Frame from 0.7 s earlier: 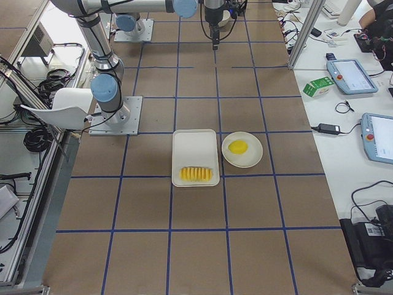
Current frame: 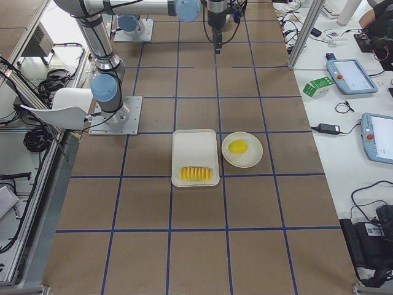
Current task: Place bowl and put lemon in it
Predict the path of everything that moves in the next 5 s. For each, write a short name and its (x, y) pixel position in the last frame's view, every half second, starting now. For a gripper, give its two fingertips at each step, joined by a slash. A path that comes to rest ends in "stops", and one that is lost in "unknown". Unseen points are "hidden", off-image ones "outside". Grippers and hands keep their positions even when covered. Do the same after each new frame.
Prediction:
white bowl: (219, 17) (219, 17) (219, 17) (219, 17) (219, 17) (219, 17) (219, 16) (219, 32) (219, 48) (220, 55) (220, 59)
yellow lemon: (238, 147) (238, 147) (238, 147) (238, 147) (238, 147) (238, 147) (238, 147) (238, 140) (239, 133) (232, 102) (223, 67)
left gripper: outside outside outside outside (217, 17)/(217, 14) (218, 15)/(218, 12) (219, 12)/(219, 10) (219, 28)/(219, 26) (219, 44)/(219, 43) outside outside
right gripper: (217, 54)/(217, 48) (223, 85)/(224, 78) (229, 115)/(231, 107) (235, 134)/(237, 126) (241, 150)/(242, 141) (241, 154)/(242, 144) (241, 155)/(241, 145) (241, 148)/(242, 138) (242, 141)/(242, 131) (234, 109)/(234, 100) (224, 74)/(225, 65)

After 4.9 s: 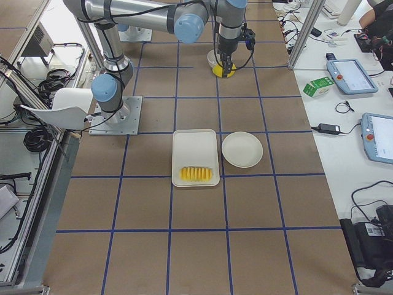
yellow lemon: (223, 70) (222, 50) (220, 32) (220, 39) (220, 48) (220, 57) (220, 59) stops
right gripper: (225, 77)/(225, 68) (223, 56)/(223, 48) (220, 38)/(220, 30) (221, 44)/(221, 36) (221, 52)/(221, 45) (222, 61)/(222, 55) (220, 52)/(220, 46) (219, 38)/(219, 32) (218, 35)/(218, 30) (219, 40)/(219, 35) (220, 45)/(220, 39)

